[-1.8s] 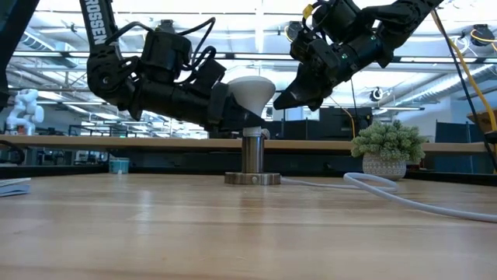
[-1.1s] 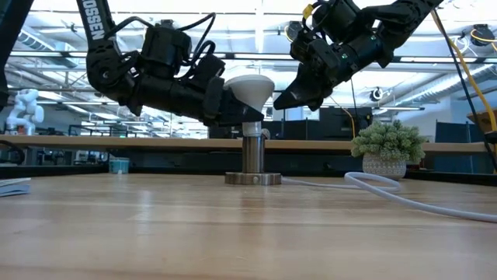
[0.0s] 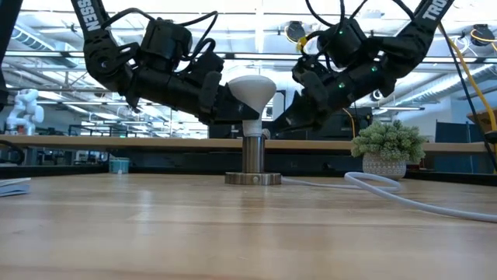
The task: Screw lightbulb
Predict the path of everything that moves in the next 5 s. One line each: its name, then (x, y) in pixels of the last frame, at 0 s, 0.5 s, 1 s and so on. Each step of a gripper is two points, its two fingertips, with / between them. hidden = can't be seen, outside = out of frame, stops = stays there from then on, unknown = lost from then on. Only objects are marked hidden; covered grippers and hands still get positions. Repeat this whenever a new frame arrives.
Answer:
robot's right gripper: (269, 128)/(270, 129) (263, 133)/(264, 134) (262, 130)/(262, 130) (261, 128)/(261, 128) (260, 126)/(260, 126) (260, 125)/(260, 125) (260, 125)/(260, 125) (260, 117)/(260, 117) (265, 119)/(265, 119) (261, 102)/(261, 102) (265, 112)/(265, 112)

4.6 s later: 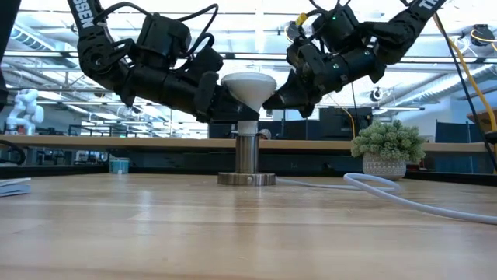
robot's right gripper: (262, 106)/(262, 106) (265, 112)/(265, 112) (264, 111)/(264, 111) (265, 114)/(265, 114) (269, 130)/(269, 130) (258, 124)/(258, 124) stops

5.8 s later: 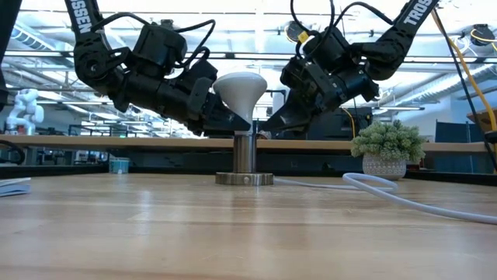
robot's left gripper: (245, 132)/(249, 127) (229, 121)/(231, 116) (214, 114)/(215, 101) (214, 106)/(214, 106) (232, 122)/(232, 122) (234, 121)/(234, 121) (234, 121)/(234, 121) (234, 122)/(234, 122) (234, 118)/(234, 118) stops
robot's right gripper: (262, 128)/(262, 128) (266, 134)/(266, 134) (268, 137)/(268, 137) (267, 137)/(267, 137) (286, 132)/(286, 132) (264, 120)/(264, 120) (258, 120)/(258, 120) (257, 126)/(257, 126) (249, 129)/(249, 129) (249, 125)/(249, 125) (253, 129)/(253, 129)

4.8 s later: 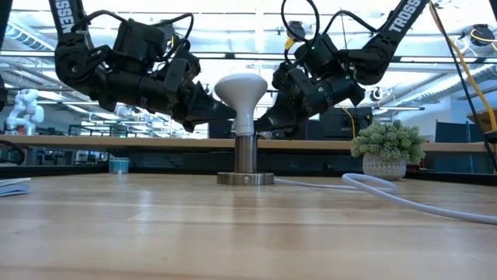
white light bulb: (242, 101) (242, 101) (241, 101) (239, 101) (241, 100) (211, 124) (163, 121) (137, 124) (116, 130) (96, 137) (89, 138)
robot's left gripper: (235, 114)/(235, 114) (234, 117)/(234, 117) (234, 117)/(234, 117) (233, 120)/(233, 120) (233, 112)/(233, 112) (232, 117)/(232, 117) (232, 118)/(232, 118) (232, 117)/(232, 117) (235, 107)/(235, 106) (232, 112)/(237, 101) (231, 88)/(233, 69)
robot's right gripper: (251, 128)/(251, 128) (261, 119)/(261, 119) (253, 120)/(253, 120) (251, 117)/(251, 117) (255, 121)/(255, 121) (259, 124)/(259, 124) (278, 108)/(278, 108) (280, 106)/(280, 106) (274, 96)/(274, 96) (274, 115)/(274, 115) (281, 142)/(281, 142)

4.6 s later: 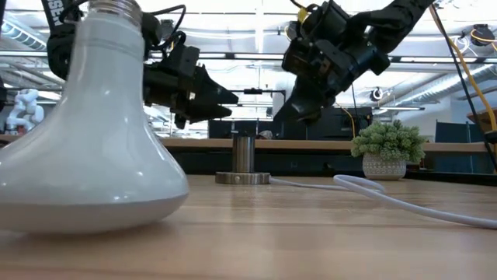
white light bulb: (92, 138) (89, 138) (87, 138) (92, 138) (96, 138) (95, 138) (97, 139) (106, 140) (293, 148) (273, 149) (273, 149)
robot's left gripper: (232, 112)/(238, 100) (225, 79)/(227, 60) (139, 84)/(134, 65) (149, 141)/(146, 117) (233, 139)/(245, 131) (182, 103)/(189, 95) (140, 113)/(148, 102) (178, 123)/(190, 116) (216, 155)/(229, 155) (174, 135)/(186, 136) (148, 157)/(156, 155)
robot's right gripper: (274, 121)/(274, 121) (283, 144)/(283, 144) (283, 144)/(283, 144) (283, 144)/(283, 144) (283, 144)/(283, 144) (293, 150)/(293, 150) (325, 169)/(325, 169) (344, 163)/(344, 163) (357, 165)/(357, 165) (407, 198)/(407, 198) (351, 65)/(351, 65)

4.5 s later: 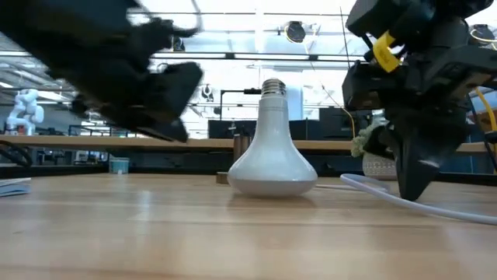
robot's left gripper: (174, 135)/(186, 136) (148, 157)/(156, 155) (158, 171)/(164, 170) (157, 175)/(163, 175) (154, 177)/(160, 176) (151, 180)/(157, 180) (144, 183)/(150, 183) (134, 184)/(139, 183) stops
robot's right gripper: (407, 198)/(407, 198) (351, 65)/(351, 65) (284, 78)/(279, 79) (288, 122)/(256, 112) (284, 129)/(267, 124) (278, 130)/(268, 127) (281, 45)/(276, 48) (312, 26)/(309, 30) (331, 103)/(330, 111) (301, 116)/(301, 126) (247, 122)/(256, 129)

